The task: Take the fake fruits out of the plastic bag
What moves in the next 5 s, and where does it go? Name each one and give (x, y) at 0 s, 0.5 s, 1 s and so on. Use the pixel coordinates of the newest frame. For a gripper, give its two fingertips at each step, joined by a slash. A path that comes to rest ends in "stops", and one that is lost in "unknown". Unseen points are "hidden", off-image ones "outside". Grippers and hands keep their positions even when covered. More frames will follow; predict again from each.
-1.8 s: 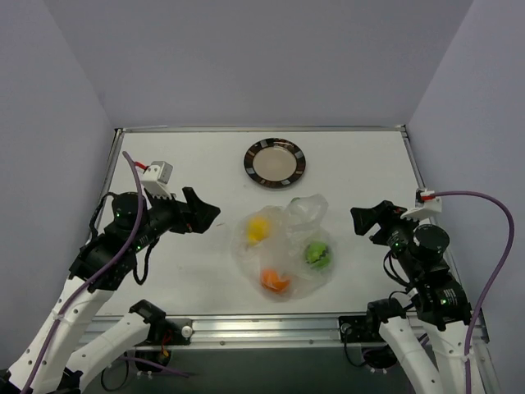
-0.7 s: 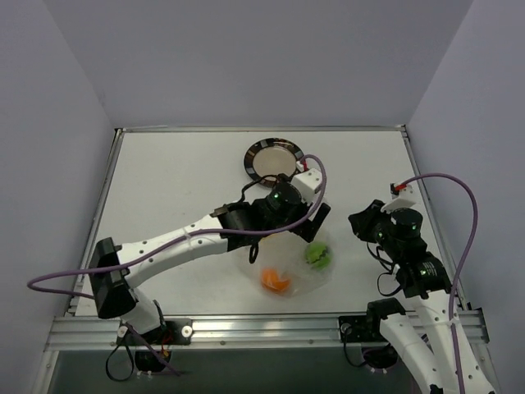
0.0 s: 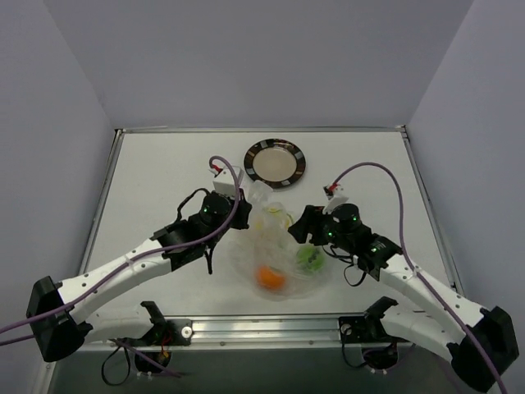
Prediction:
translucent plastic bag: (276, 247) (277, 250) (277, 251) (277, 246) (279, 246) (281, 249) (282, 246) (282, 247) (283, 247) (282, 246) (264, 236)
orange fake fruit: (270, 277) (271, 277) (271, 277) (271, 272) (275, 273) (281, 275) (281, 273) (281, 274) (281, 274) (281, 274) (268, 264)
yellow fake pear: (258, 229) (258, 230) hidden (263, 227) (267, 227) (271, 227) hidden hidden (271, 226) (270, 225) (244, 222)
green fake watermelon: (310, 259) hidden hidden (307, 256) (313, 253) (320, 250) hidden hidden hidden hidden (259, 213)
robot's left gripper: (250, 204)/(250, 204) (234, 224)/(234, 224) (226, 238)/(226, 238) (223, 241)/(223, 241) (223, 239)/(223, 239) (234, 243)/(234, 243) (239, 244)/(239, 244) (242, 235)/(244, 235) (239, 218)/(264, 225) (268, 227)/(273, 229) (211, 222)/(211, 222)
robot's right gripper: (290, 228)/(305, 228) (265, 244)/(278, 239) (251, 246)/(271, 238) (275, 217)/(275, 217) (324, 223)/(324, 223) (317, 229)/(339, 236) (283, 214)/(300, 214) (262, 238)/(291, 231) (307, 233)/(307, 233) (310, 240)/(310, 240) (298, 229)/(298, 229)

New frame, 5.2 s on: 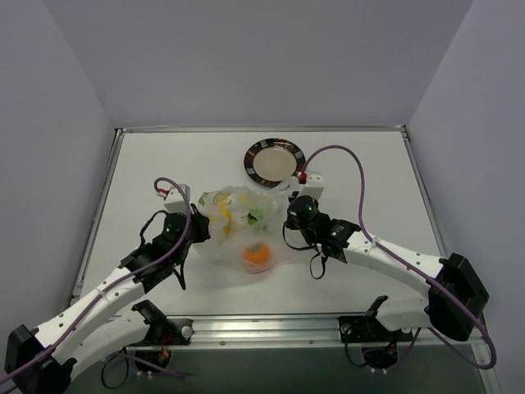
translucent plastic bag: (248, 228) (262, 241) (261, 241) (262, 240) (264, 244) (269, 249) stops
orange fake fruit: (257, 255) (269, 263) (268, 262) (268, 262) (267, 262) (271, 266) (270, 265) (266, 257) (244, 223) (247, 195) (273, 167)
yellow fake pear: (221, 220) (238, 217) (238, 217) (238, 217) (238, 218) (235, 222) stops
green fake watermelon: (259, 213) (273, 223) (275, 224) (275, 224) (275, 226) (276, 227) (276, 227) (276, 227) hidden (277, 227) (277, 227)
robot's left gripper: (209, 219)/(209, 219) (223, 225)/(223, 225) (227, 224)/(227, 224) (227, 226)/(227, 226) (227, 233)/(227, 233) (232, 248)/(232, 248) (232, 248)/(232, 248) (231, 247)/(231, 247) (230, 246)/(230, 246) (237, 252)/(237, 252) (235, 251)/(235, 251)
robot's right gripper: (289, 210)/(289, 210) (309, 242)/(309, 242) (303, 215)/(329, 219) (275, 220)/(276, 220) (274, 260)/(276, 259) (254, 262)/(279, 256) (257, 269)/(284, 263) (249, 253)/(272, 248) (220, 229)/(240, 220) (246, 155)/(268, 155) (263, 168)/(284, 167)

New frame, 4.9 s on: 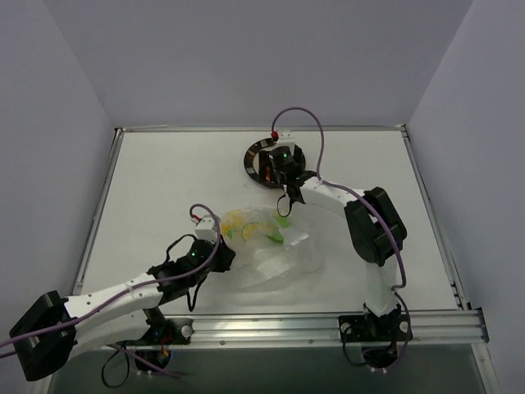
translucent plastic bag: (267, 249) (267, 249) (266, 249) (261, 248) (257, 245) (253, 237) (257, 240) (264, 254) (266, 259) (266, 261) (261, 262)
orange fake fruit: (273, 170) (271, 148) (277, 146) (280, 152) stops
yellow fake pear: (235, 222) (235, 222) (235, 225) (235, 228) (235, 227) hidden (237, 232) (241, 258) (227, 246) (222, 205) (245, 164)
green fake watermelon: (277, 227) (277, 227) (277, 227) hidden (272, 217) (264, 211) (270, 218) (299, 232) hidden hidden hidden
robot's left gripper: (235, 252)/(235, 252) (231, 250)/(231, 250) (225, 246)/(225, 246) (217, 241)/(217, 241) (219, 243)/(219, 243) (216, 239)/(216, 239) (217, 243)/(217, 243) (219, 250)/(219, 250) (223, 251)/(223, 251) (222, 245)/(222, 245) (209, 237)/(209, 237)
robot's right gripper: (264, 170)/(284, 168) (263, 156)/(289, 155) (255, 189)/(257, 188) (248, 241)/(250, 241) (221, 222)/(241, 220) (209, 226)/(231, 225) (220, 228)/(238, 226) (230, 255)/(248, 248) (209, 246)/(224, 235) (200, 199)/(215, 193) (231, 154)/(248, 149)

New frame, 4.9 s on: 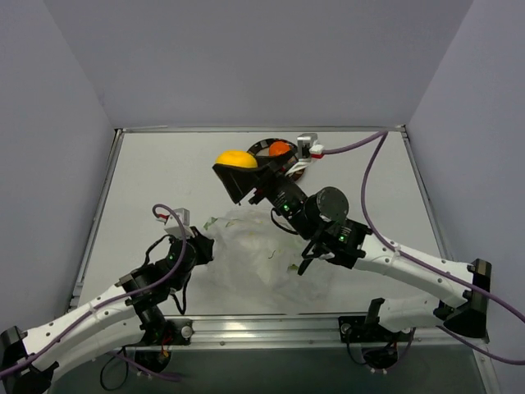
translucent plastic bag: (262, 262) (256, 267) (257, 264) (257, 262) (260, 260) (264, 257) (265, 258) (266, 260) (267, 261) (270, 260) (273, 259)
yellow fake pear: (237, 167) (297, 148) (294, 167) (286, 172) (279, 172) (275, 172) stops
robot's left gripper: (212, 238)/(212, 238) (192, 244)/(192, 244) (196, 242)/(196, 242) (200, 238)/(200, 238) (204, 236)/(204, 236) (219, 231)/(219, 231) (222, 229)/(222, 229) (228, 238)/(228, 238) (231, 240)/(231, 240) (233, 237)/(233, 237) (239, 239)/(239, 239)
robot's right gripper: (218, 163)/(234, 155) (288, 138)/(308, 141) (285, 161)/(302, 164) (274, 162)/(292, 164) (277, 165)/(300, 168) (269, 188)/(270, 187) (244, 248)/(246, 247) (268, 244)/(288, 240) (244, 247)/(244, 247) (266, 252)/(266, 252) (274, 247)/(296, 245)

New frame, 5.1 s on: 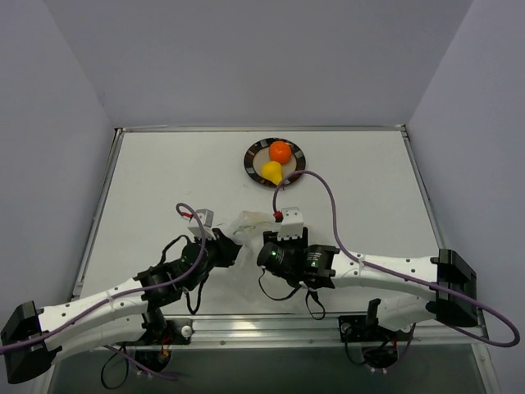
translucent plastic bag: (274, 259) (276, 259) (280, 253) (283, 249) (272, 262) (263, 263) (249, 259) (232, 257) (231, 256) (237, 254) (245, 251)
yellow fake pear: (273, 172) (273, 172) (273, 172) (273, 172) (273, 172) (273, 172) hidden (278, 171) (285, 168) stops
green fake watermelon: hidden hidden hidden (284, 253) (268, 267) (259, 231) (256, 165) (260, 164) (253, 160) (257, 161) (262, 162)
robot's left gripper: (241, 241)/(241, 241) (239, 239)/(239, 239) (241, 240)/(241, 240) (239, 240)/(239, 240) (226, 241)/(226, 241) (224, 246)/(224, 246) (195, 243)/(195, 243) (175, 255)/(175, 255) (174, 254)/(174, 254) (184, 251)/(184, 251) (192, 250)/(192, 250)
robot's right gripper: (271, 251)/(288, 249) (273, 260)/(298, 259) (273, 245)/(302, 245) (272, 246)/(293, 244) (248, 261)/(270, 253) (239, 233)/(263, 225) (243, 143)/(267, 141) (247, 159)/(267, 156) (237, 150)/(255, 147) (244, 154)/(262, 150) (246, 149)/(270, 145)

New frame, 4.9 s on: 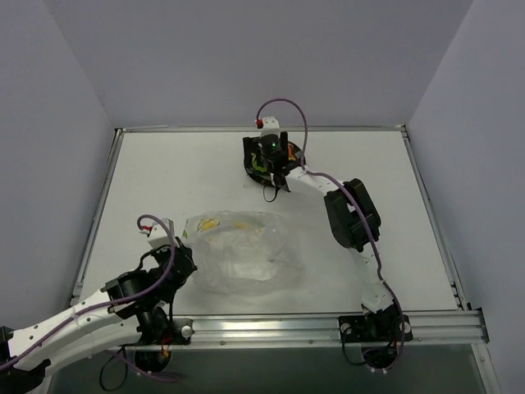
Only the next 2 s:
translucent plastic bag: (243, 252) (257, 248) (275, 249) stops
robot's left gripper: (191, 250)/(191, 250) (211, 249)/(211, 249) (224, 244)/(228, 244) (180, 220)/(208, 219) (153, 213)/(186, 214)
robot's right gripper: (248, 152)/(271, 149) (272, 131)/(273, 131) (303, 173)/(313, 174) (334, 173)/(361, 181) (365, 186)/(391, 198)

